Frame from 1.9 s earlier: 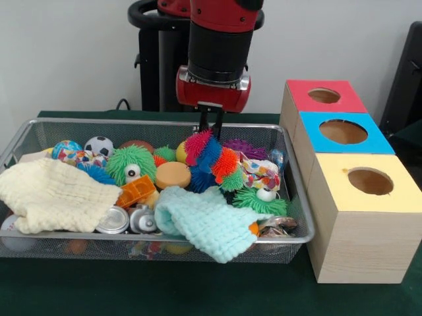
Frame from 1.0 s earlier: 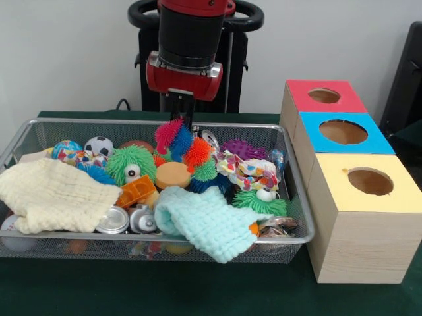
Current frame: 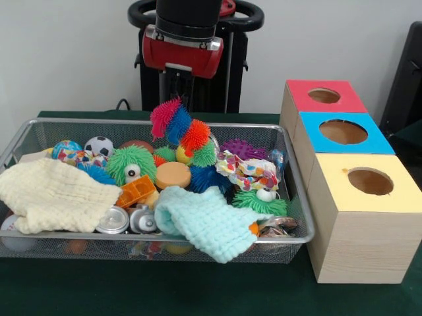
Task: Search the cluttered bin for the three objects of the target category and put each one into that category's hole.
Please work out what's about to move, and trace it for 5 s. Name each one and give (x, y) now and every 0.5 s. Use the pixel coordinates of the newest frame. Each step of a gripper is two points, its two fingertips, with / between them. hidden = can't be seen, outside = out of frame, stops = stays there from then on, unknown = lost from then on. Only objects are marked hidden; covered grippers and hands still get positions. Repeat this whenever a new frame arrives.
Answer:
multicolored spiky caterpillar toy: (183, 130) (181, 127) (183, 127) (190, 127) (200, 127) (208, 128) (220, 128) (232, 132) (241, 135) (251, 135) (264, 137)
gripper: (173, 115)/(173, 115) (173, 111)/(173, 111) (174, 111)/(174, 111) (180, 112)/(180, 112) (192, 112)/(192, 112) (199, 112)/(199, 112) (212, 112)/(212, 112) (223, 118)/(223, 118) (232, 121)/(232, 121) (244, 121)/(244, 121) (256, 122)/(256, 122)

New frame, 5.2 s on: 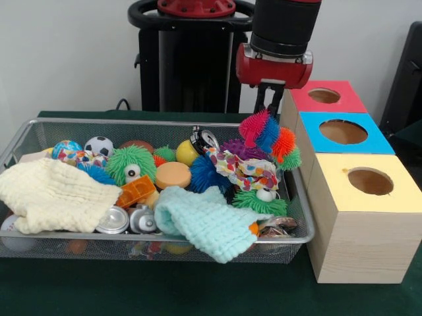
multicolored spiky caterpillar toy: (269, 138) (272, 139) (273, 139) (281, 134) (288, 132) (291, 130) (283, 131) (263, 133) (248, 133) (247, 129) (248, 122)
gripper: (260, 124)/(260, 124) (262, 126)/(262, 126) (264, 125)/(264, 125) (272, 119)/(272, 119) (282, 117)/(282, 117) (285, 115)/(285, 115) (278, 116)/(278, 116) (253, 117)/(253, 117) (237, 118)/(237, 118) (237, 115)/(237, 115) (238, 106)/(238, 106)

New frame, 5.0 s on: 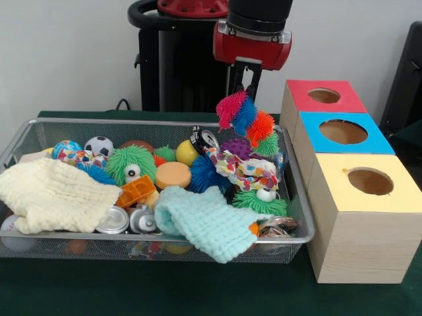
multicolored spiky caterpillar toy: (248, 122) (243, 112) (227, 115) (211, 121) (202, 122) (194, 123) (179, 122) (160, 121) (160, 122) (155, 123) (147, 124)
gripper: (238, 106)/(238, 106) (235, 96)/(235, 96) (218, 99)/(218, 99) (202, 105)/(202, 105) (194, 106)/(194, 106) (187, 108)/(187, 108) (171, 105)/(171, 105) (154, 105)/(154, 105) (154, 105)/(154, 105) (148, 106)/(148, 106) (137, 107)/(137, 107)

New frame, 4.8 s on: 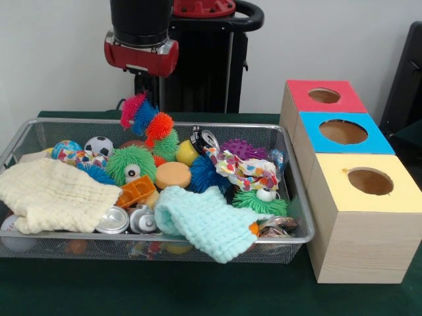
multicolored spiky caterpillar toy: (150, 124) (142, 123) (132, 122) (113, 125) (93, 131) (86, 134) (82, 134) (76, 153) stops
gripper: (141, 107)/(141, 107) (134, 106)/(134, 106) (125, 105)/(125, 105) (107, 108)/(107, 108) (86, 117)/(86, 117) (79, 118)/(79, 118) (76, 118)/(76, 118) (84, 120)/(61, 115) (84, 121)/(60, 116) (87, 122)/(64, 118) (100, 125)/(76, 120)

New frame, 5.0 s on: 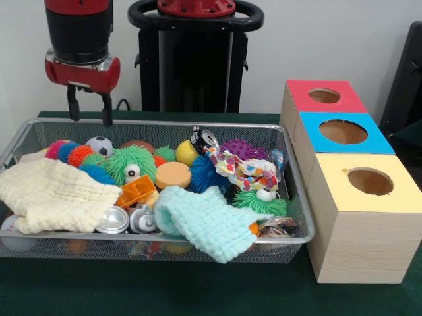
gripper: (100, 125)/(76, 121) (127, 132)/(101, 129) (146, 134)/(121, 132) (171, 132)/(146, 130) (191, 124)/(167, 122) (195, 121)/(172, 119) (195, 120)/(172, 118) (198, 124)/(175, 122) (210, 129)/(188, 127) (214, 129)/(192, 128) (219, 130)/(198, 128)

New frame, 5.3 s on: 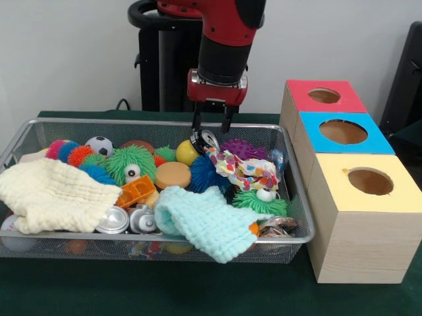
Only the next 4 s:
gripper: (218, 131)/(197, 129) (212, 132)/(191, 130) (203, 133)/(182, 130) (205, 134)/(184, 131) (207, 138)/(185, 135) (206, 137)/(184, 134) (206, 136)/(182, 132) (208, 136)/(185, 133) (210, 136)/(186, 133)

